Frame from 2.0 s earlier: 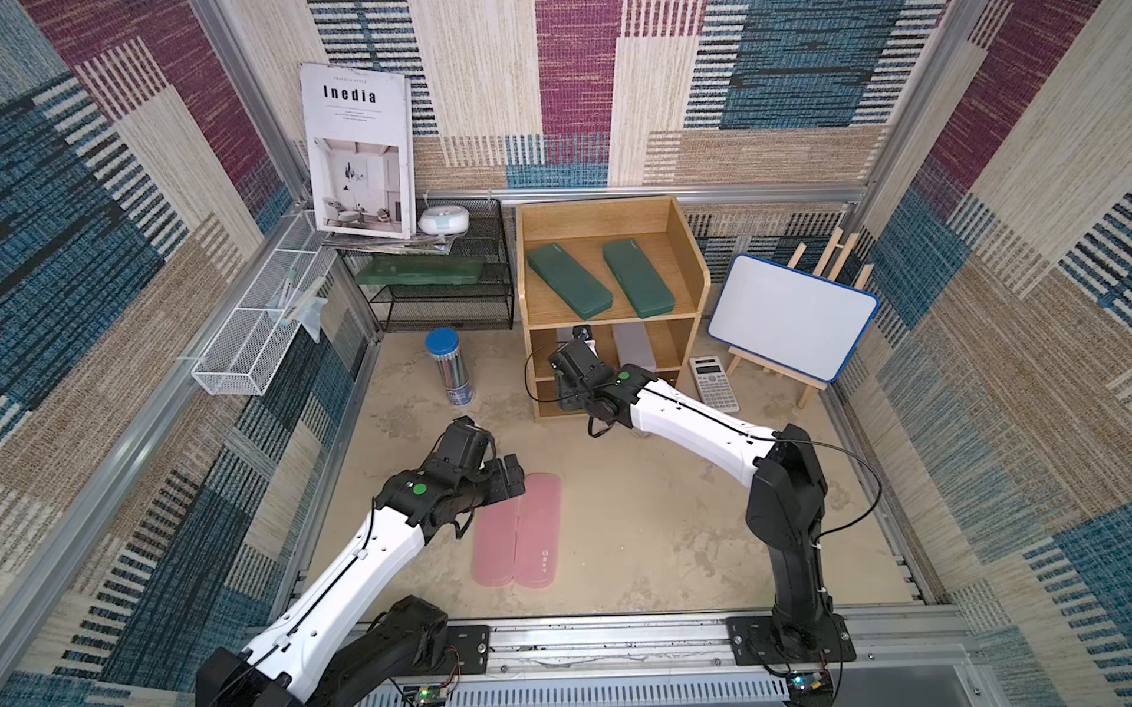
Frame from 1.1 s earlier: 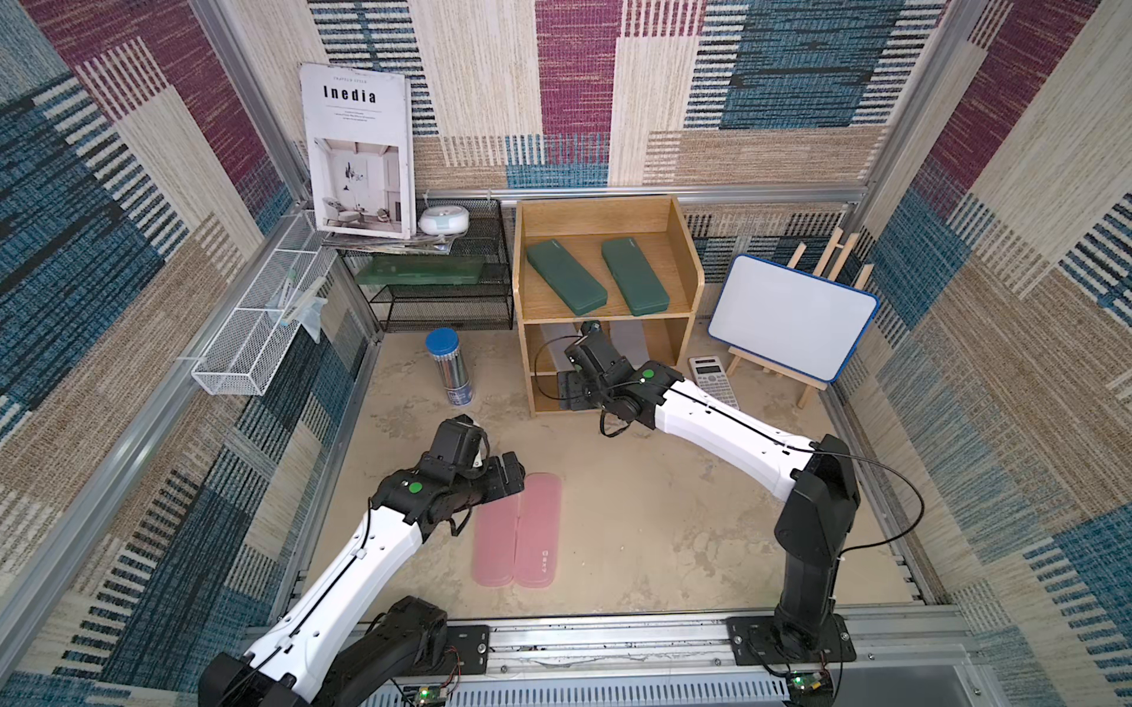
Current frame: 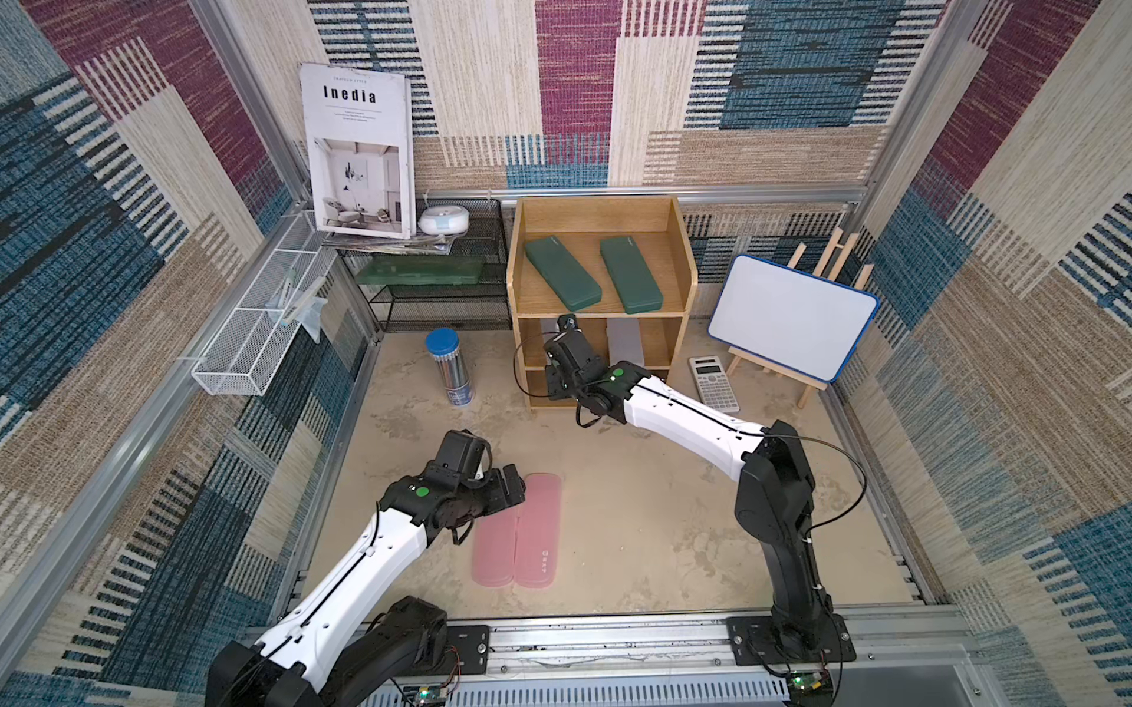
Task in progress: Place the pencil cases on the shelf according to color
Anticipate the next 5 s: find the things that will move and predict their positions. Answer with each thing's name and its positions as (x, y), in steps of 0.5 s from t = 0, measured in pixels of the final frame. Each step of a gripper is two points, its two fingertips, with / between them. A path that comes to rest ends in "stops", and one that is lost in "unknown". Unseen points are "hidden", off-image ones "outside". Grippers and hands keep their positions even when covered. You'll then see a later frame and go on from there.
pink pencil case: (538, 528) (538, 528) (543, 527) (562, 521) (573, 518) (573, 518) (572, 518) (571, 518) (579, 518) (606, 498) (609, 506)
robot's left gripper: (481, 504)/(524, 486) (505, 521)/(551, 511) (514, 542)/(562, 536) (527, 546)/(576, 543) (565, 518)/(614, 515) (484, 518)/(534, 508) (454, 530)/(503, 513) stops
robot's right gripper: (556, 370)/(566, 368) (566, 393)/(587, 388) (588, 467)/(624, 456) (609, 483)/(647, 475) (625, 483)/(667, 478) (568, 520)/(613, 513) (562, 554)/(609, 547) (558, 555)/(603, 547) (572, 552)/(604, 548) (598, 536)/(632, 533) (598, 538)/(643, 534)

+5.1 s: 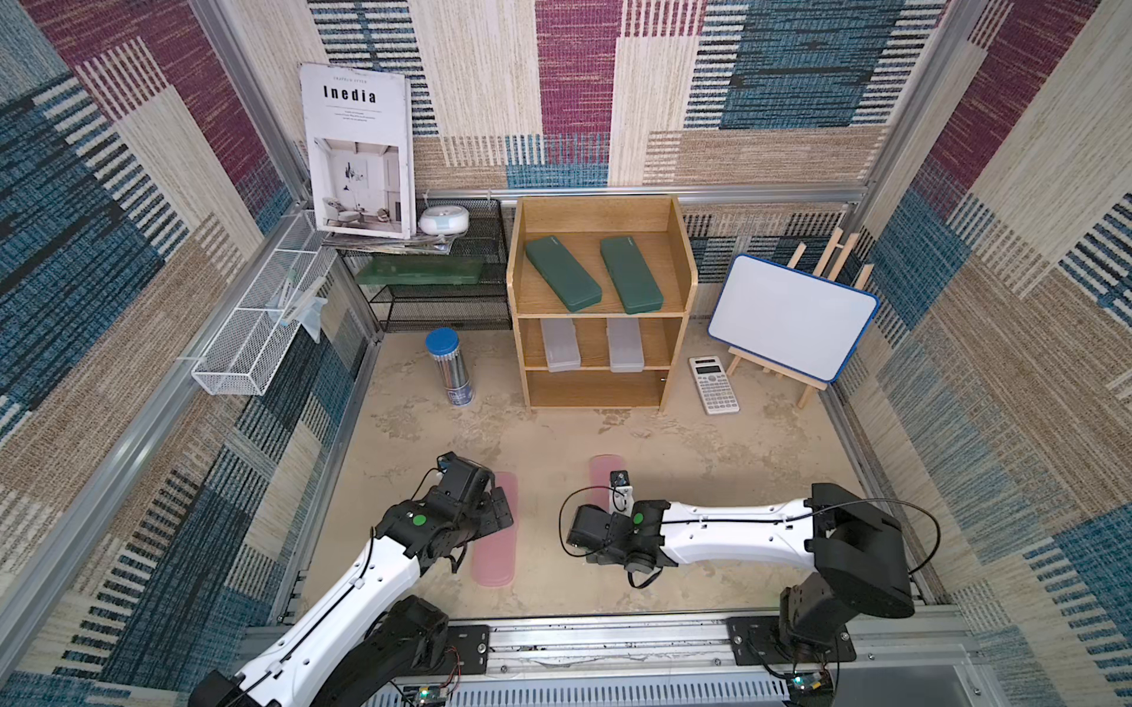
pink pencil case: (608, 509) (608, 509) (608, 509) (608, 509) (608, 509) (609, 509) (617, 498) (615, 445) (615, 401) stops
robot's right gripper: (596, 539)/(640, 535) (592, 536)/(632, 532) (604, 529)/(617, 528) (597, 526)/(611, 525) (591, 548)/(636, 542) (597, 555)/(637, 550) (605, 542)/(643, 539) (602, 488)/(638, 485) (606, 446)/(639, 441) (605, 441)/(640, 436) (610, 437)/(647, 433)

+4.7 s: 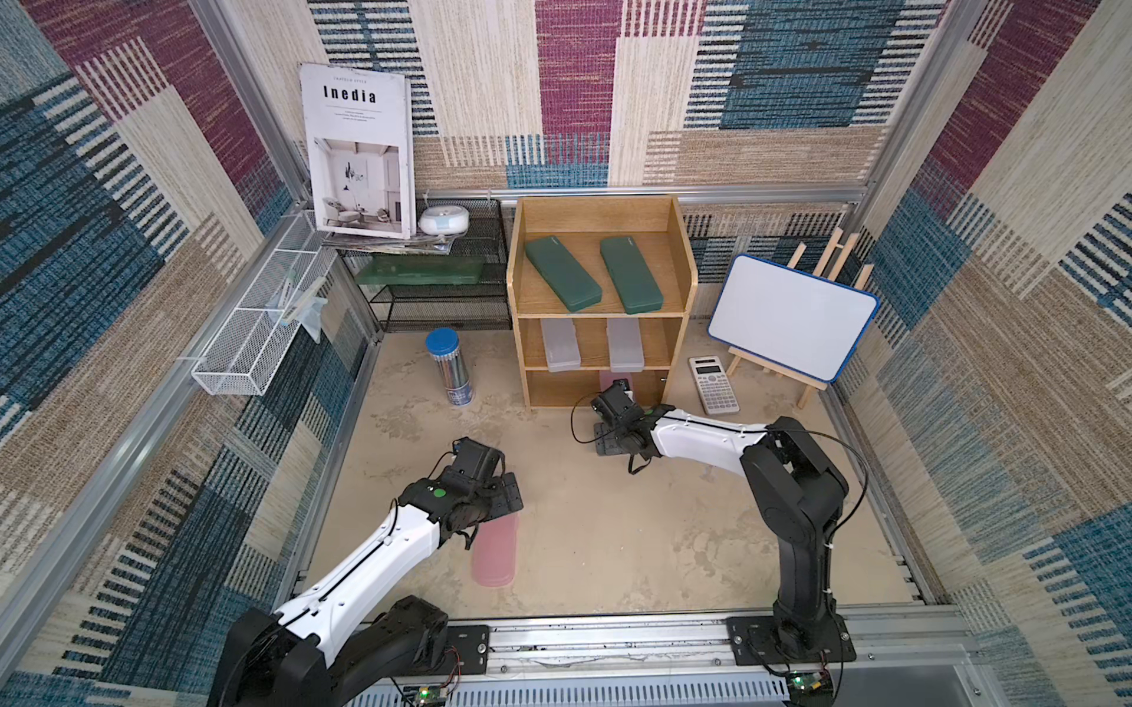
pink pencil case: (495, 528) (495, 528) (495, 528) (495, 528) (495, 528) (495, 528) (497, 528) (538, 515) stops
robot's left gripper: (469, 509)/(514, 493) (462, 512)/(508, 495) (458, 521)/(504, 503) (458, 524)/(504, 505) (460, 531)/(506, 512) (467, 542)/(511, 522) (477, 557)/(524, 543) (533, 526)/(581, 520) (470, 532)/(519, 516) (431, 534)/(477, 508) (424, 535)/(470, 507)
robot's right gripper: (604, 438)/(641, 433) (614, 452)/(645, 448) (614, 461)/(628, 459) (612, 436)/(625, 435) (611, 424)/(624, 423) (595, 447)/(618, 443) (610, 472)/(643, 467) (626, 478)/(667, 474) (581, 503)/(620, 488) (543, 542)/(581, 517) (531, 557)/(568, 529)

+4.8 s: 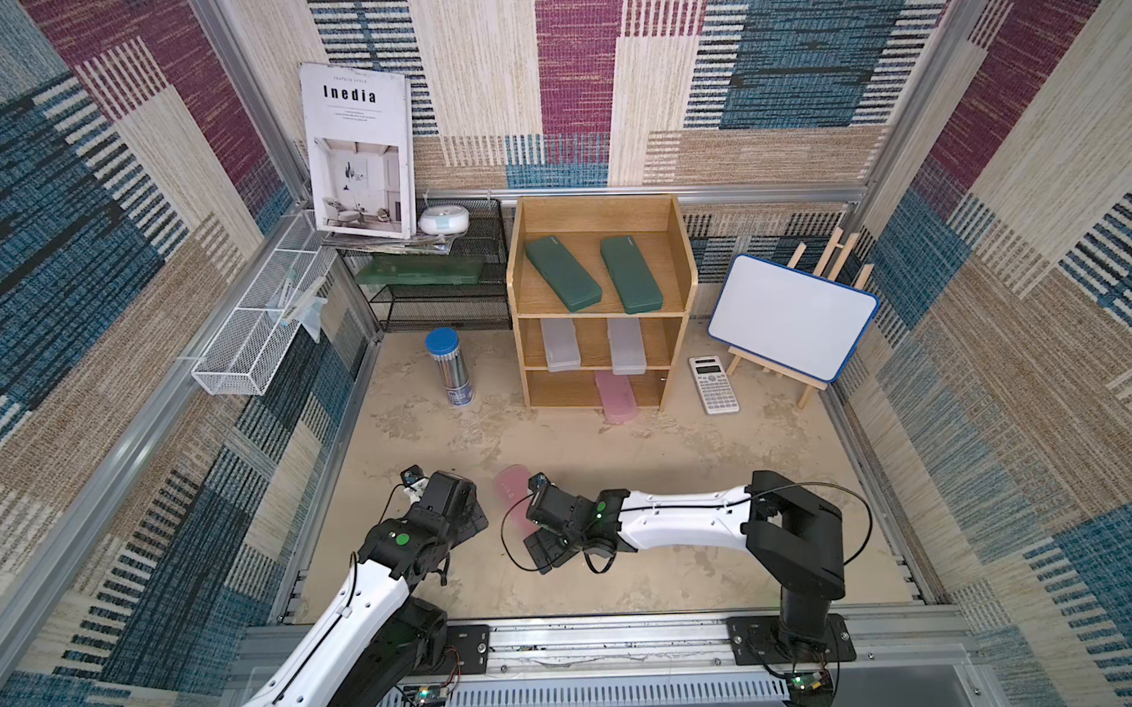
pink pencil case: (527, 514) (543, 504) (559, 494) (572, 461) (567, 413) (563, 389) stops
robot's left gripper: (426, 537)/(472, 510) (422, 534)/(467, 505) (422, 533)/(467, 504) (434, 527)/(478, 499) (452, 515)/(496, 491) (458, 515)/(502, 494) (460, 513)/(503, 492) (460, 514)/(504, 493) (459, 515)/(503, 493) (447, 497)/(492, 476) (427, 454)/(478, 441)
robot's right gripper: (531, 553)/(568, 526) (533, 555)/(568, 529) (557, 546)/(589, 528) (568, 492)/(603, 482) (557, 434)/(590, 431) (548, 425)/(584, 423) (560, 431)/(593, 428) (566, 450)/(581, 448) (559, 427)/(574, 425) (570, 424)/(600, 420) (649, 412)/(698, 411)

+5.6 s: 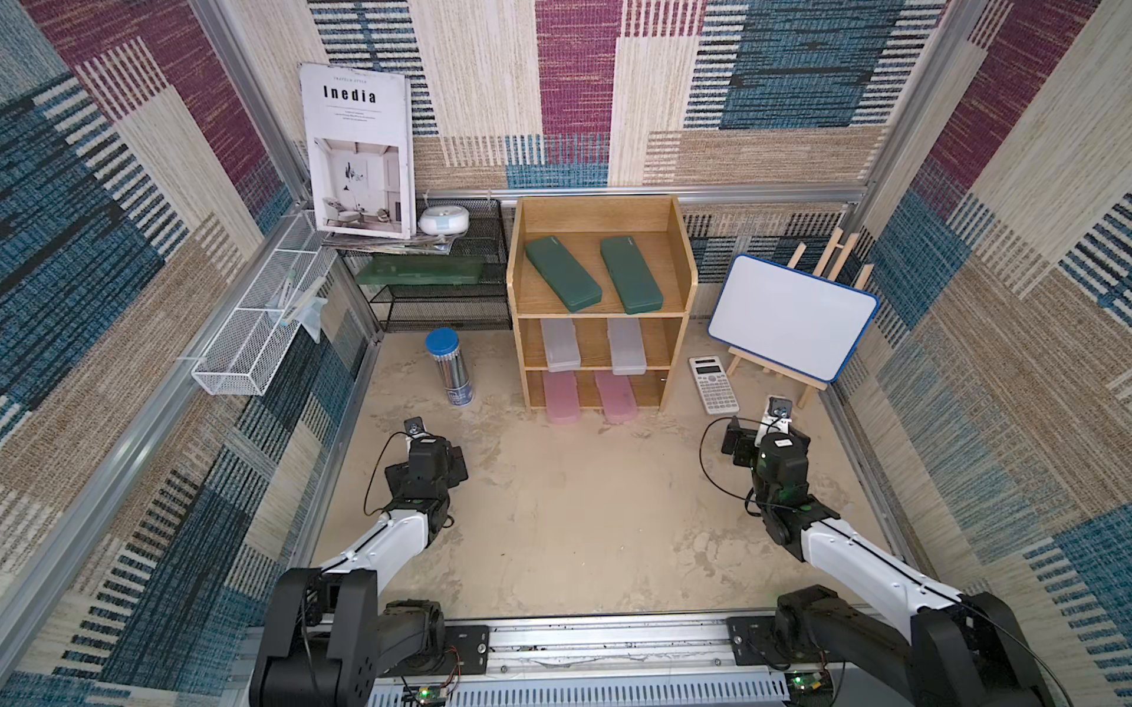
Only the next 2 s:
robot's left gripper: (403, 466)/(449, 452) (417, 433)/(462, 425) (425, 429)/(469, 424) stops

